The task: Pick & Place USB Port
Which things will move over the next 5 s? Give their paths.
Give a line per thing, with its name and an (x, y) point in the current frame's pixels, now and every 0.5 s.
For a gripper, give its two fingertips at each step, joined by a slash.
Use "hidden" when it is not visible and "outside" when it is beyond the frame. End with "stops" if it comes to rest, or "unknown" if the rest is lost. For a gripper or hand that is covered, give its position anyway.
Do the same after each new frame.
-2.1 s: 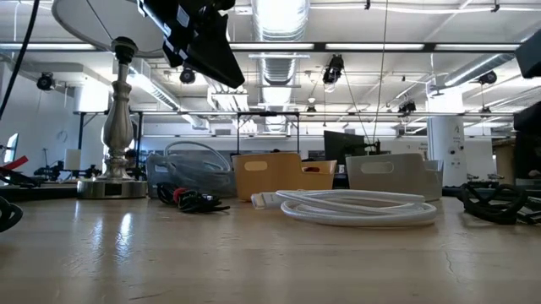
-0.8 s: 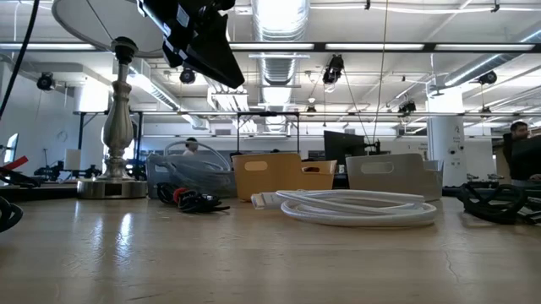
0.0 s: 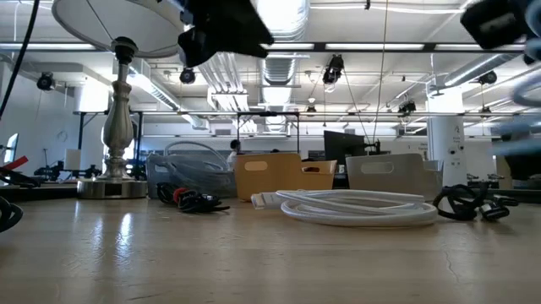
light blue coiled cable: (531, 118) (425, 27) (396, 28) (371, 29) (365, 26) (360, 23) (353, 31) (346, 50) (329, 76) (283, 89) (236, 94)
robot's left gripper: (266, 55)/(271, 45) (310, 38)/(313, 22) (325, 43)/(327, 29) (328, 41)/(329, 28) (318, 73)/(323, 57) (337, 28)/outside (339, 14)/outside (331, 36)/(333, 31) (317, 66)/(317, 65) (281, 58)/(281, 58) (238, 84)/(238, 84)
robot's right gripper: (538, 58)/(538, 58) outside outside outside outside outside (354, 2)/(354, 2) (350, 11)/(350, 9) (354, 12)/(352, 7) (357, 17)/(354, 12) (357, 18)/(355, 13)

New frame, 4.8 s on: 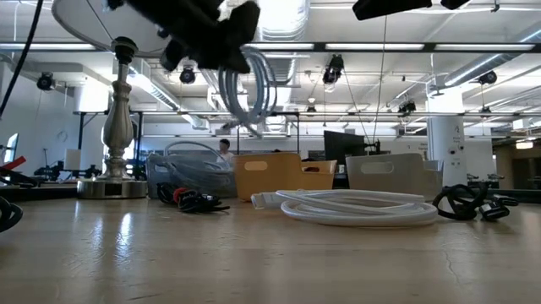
light blue coiled cable: (247, 89) (219, 101) (217, 111) (214, 127) (210, 134) (208, 137) (205, 147) (203, 148) (201, 148) (193, 155) (190, 158)
robot's left gripper: (246, 70)/(247, 70) (213, 88)/(213, 87) (210, 99)/(210, 99) (211, 112)/(211, 112) (207, 120)/(207, 120) (204, 131)/(205, 131) (194, 148)/(198, 148) (187, 147)/(197, 146) (176, 138)/(190, 137) (170, 123)/(182, 119) (176, 98)/(183, 93)
robot's right gripper: (357, 18)/(355, 13) (357, 18)/(355, 13) (357, 17)/(354, 13) (360, 25)/(356, 20) (362, 34)/(358, 28) (362, 34)/(358, 28) (362, 34)/(358, 28) (362, 34)/(358, 28) (362, 33)/(358, 28) (362, 32)/(359, 31) (362, 69)/(356, 69)

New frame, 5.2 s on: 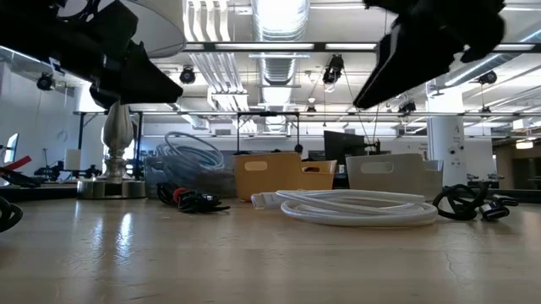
white coiled cable: (350, 208) (351, 207) (354, 205) (324, 170) (293, 122) (284, 119) (276, 142) (281, 158) (285, 168) (283, 173) (283, 173)
robot's left gripper: (175, 96)/(180, 90) (177, 101)/(183, 95) (177, 101)/(183, 95) (177, 101)/(183, 95) (178, 100)/(184, 94) (177, 101)/(183, 94) (177, 101)/(183, 94) (177, 101)/(183, 94) (177, 101)/(183, 94) (184, 86)/(186, 75) (167, 70)/(160, 57)
robot's right gripper: (360, 108)/(355, 108) (355, 195)/(354, 190) (353, 204)/(352, 199) (322, 161)/(322, 160) (288, 94)/(288, 93) (291, 86)/(292, 85) (284, 122)/(284, 121) (285, 136)/(286, 135) (287, 142)/(292, 137) (281, 131)/(286, 126) (273, 95)/(277, 93)

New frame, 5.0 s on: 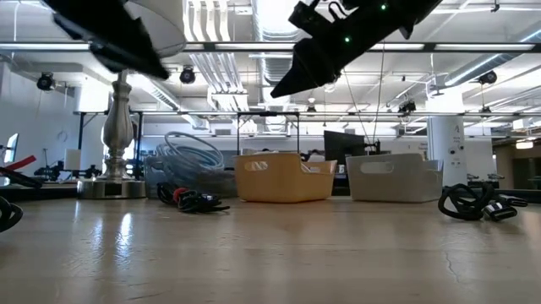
white coiled cable with tag: hidden hidden hidden hidden hidden hidden (113, 118) (176, 112) (201, 126) (222, 122) (232, 119)
thick black cable bundle: (3, 214) (3, 214) (3, 214) (2, 214) (6, 214) (25, 209) (44, 204) stops
robot's left gripper: (167, 70)/(160, 57) outside outside outside outside outside (105, 93)/(105, 93) (166, 96)/(167, 95) (184, 88)/(184, 88) (198, 89)/(198, 90) (207, 82)/(208, 82)
robot's right gripper: (273, 95)/(277, 93) (273, 96)/(278, 95) (273, 97)/(278, 95) (273, 97)/(278, 95) (273, 96)/(278, 95) (273, 97)/(278, 95) (269, 92)/(272, 93) (270, 76)/(266, 84) (269, 74)/(266, 86) (255, 65)/(255, 79) (253, 61)/(252, 75)

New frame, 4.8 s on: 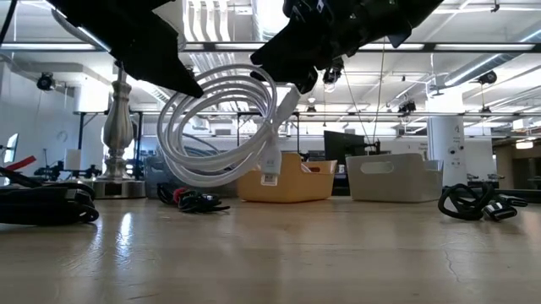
white coiled cable with tag: (222, 125) (248, 109) (244, 110) (248, 111) (277, 106) (292, 100) (290, 120) (287, 141) (285, 150) (282, 159) (281, 163)
robot's left gripper: (200, 90)/(201, 90) (222, 60)/(222, 60) (222, 61)/(222, 61) (221, 69)/(223, 69) (211, 84)/(219, 84) (206, 93)/(213, 93) stops
robot's right gripper: (253, 60)/(252, 75) (254, 63)/(252, 75) (263, 96)/(264, 96) (268, 83)/(268, 84) (291, 69)/(291, 69) (300, 83)/(300, 83) (299, 121)/(299, 121) (294, 128)/(294, 127) (289, 130)/(287, 129) (288, 129)/(284, 123) (288, 117)/(285, 111)

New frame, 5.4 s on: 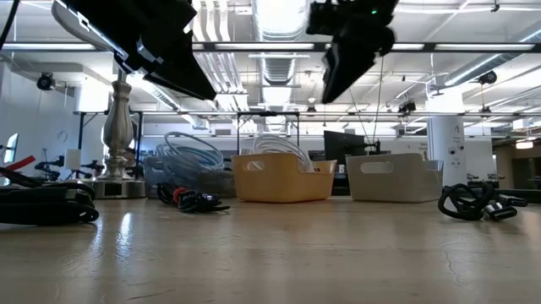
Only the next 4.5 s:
black USB cable: (480, 203) (480, 203) (472, 203) (470, 205) (454, 177) (424, 129) (394, 82) (393, 108) (392, 133) (391, 154)
robot's right gripper: (328, 102)/(324, 103) (455, 153)/(429, 155) (474, 191)/(443, 185) (454, 206)/(428, 199) (448, 199)/(448, 199) (435, 132)/(435, 132) (405, 88)/(404, 88) (402, 130)/(402, 130) (405, 138)/(405, 138) (404, 153)/(404, 153)

